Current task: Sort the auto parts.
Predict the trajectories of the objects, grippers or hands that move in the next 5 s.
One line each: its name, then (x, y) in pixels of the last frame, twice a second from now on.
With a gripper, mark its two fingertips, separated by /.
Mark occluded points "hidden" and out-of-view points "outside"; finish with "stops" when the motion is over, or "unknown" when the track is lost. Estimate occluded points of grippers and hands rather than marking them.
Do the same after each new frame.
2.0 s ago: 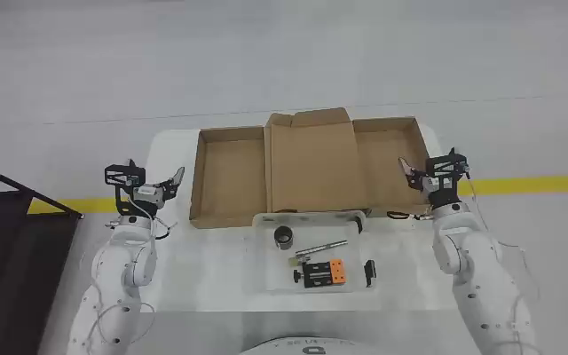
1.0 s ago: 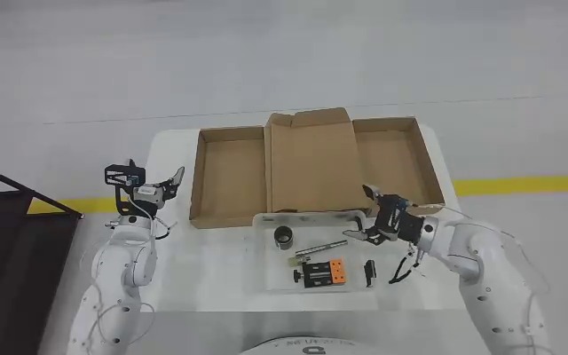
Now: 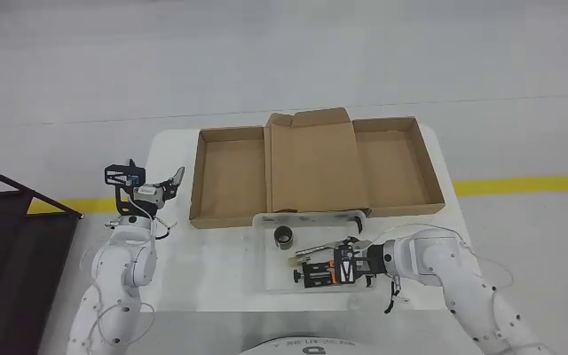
black and orange slide stage: (321, 273) (320, 271) (319, 269) (317, 267) (317, 268) (317, 269) (317, 268) (322, 263) (330, 246) (365, 197) (384, 164)
right gripper: (327, 279)/(325, 245) (326, 278)/(324, 245) (326, 276)/(323, 246) (327, 274)/(324, 245) (328, 276)/(324, 248) (324, 278)/(320, 249) (323, 276)/(319, 253) (333, 271)/(329, 249) (344, 257)/(341, 229) (378, 205)/(382, 180) (395, 167)/(403, 150)

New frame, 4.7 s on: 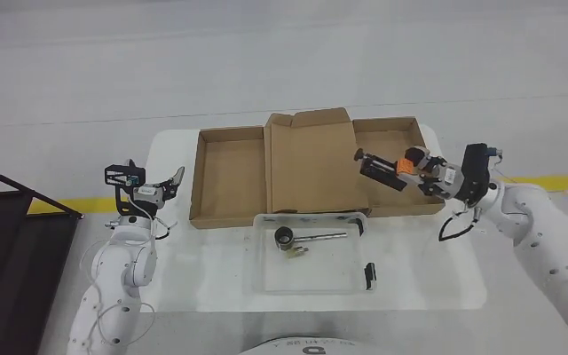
black and orange slide stage: (386, 170) (383, 160) (381, 152) (383, 155) (382, 160) stops
right gripper: (399, 175)/(406, 154) (392, 162)/(402, 147) (388, 151)/(400, 140) (388, 151)/(405, 138) (379, 169)/(400, 143) (366, 198)/(382, 157) (356, 215)/(367, 170) (343, 232)/(350, 195) (331, 250)/(333, 220) (322, 253)/(322, 230) (315, 248)/(315, 231)

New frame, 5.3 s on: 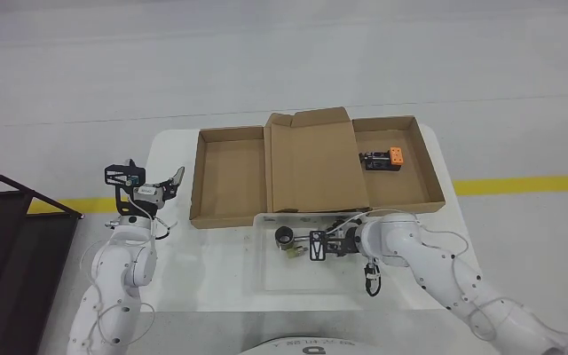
silver metal rod: (319, 237) (319, 237) (320, 241) (321, 242) (322, 244) (327, 240) (338, 229) (370, 203) (382, 162) (381, 157) (376, 170)
right gripper: (313, 246)/(313, 233) (314, 241)/(314, 234) (323, 244)/(323, 237) (322, 245)/(322, 239) (321, 247)/(321, 240) (325, 243)/(325, 237) (336, 232)/(338, 226) (366, 207)/(369, 201) (381, 162)/(385, 158) (379, 159)/(384, 154) (374, 167)/(391, 151)

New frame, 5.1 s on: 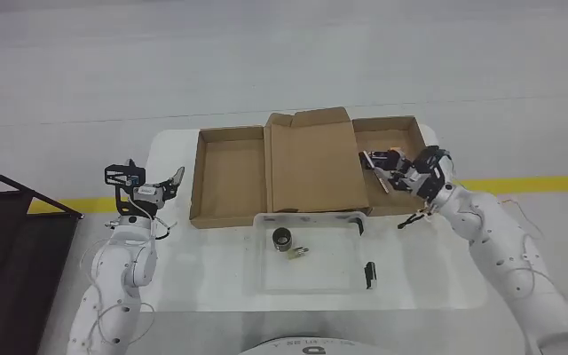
left gripper: (130, 159)/(184, 167) (130, 159)/(184, 167) (149, 162)/(198, 177) (229, 179)/(259, 223) (253, 211)/(274, 257) (273, 219)/(288, 261) (278, 219)/(292, 256) (279, 222)/(291, 252) (282, 228)/(290, 247) (285, 230)/(292, 247) (287, 226)/(294, 242)
right gripper: (373, 169)/(392, 150) (383, 201)/(400, 167) (382, 209)/(402, 167) stops

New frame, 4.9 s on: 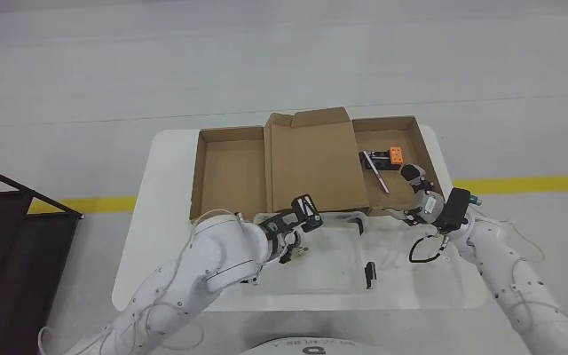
dark cylindrical sleeve: (291, 240) (272, 216) (254, 191) (240, 173) (245, 176) stops
left gripper: (290, 231)/(297, 247) (272, 206)/(280, 221) (253, 182)/(262, 195) (240, 163)/(249, 176) (243, 162)/(254, 178) (243, 154)/(264, 188) (268, 188)/(285, 234) (289, 216)/(299, 258) (298, 233)/(303, 265) (298, 242)/(301, 261) (299, 244)/(301, 257)

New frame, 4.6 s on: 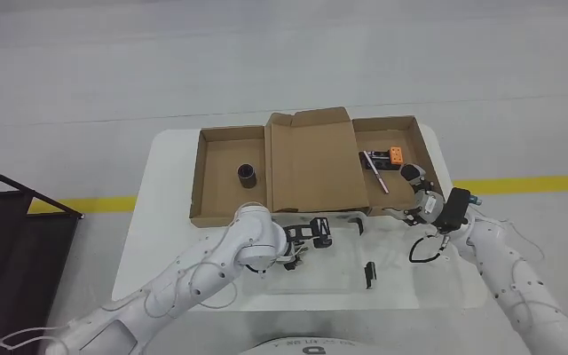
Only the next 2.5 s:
small brass fitting: (297, 253) (298, 251) (299, 250) (277, 223) (249, 200) (243, 195)
left gripper: (298, 244)/(301, 259) (299, 244)/(301, 256) (299, 245)/(301, 254) (276, 219)/(279, 226) (248, 197)/(252, 203) (242, 192)/(247, 198)

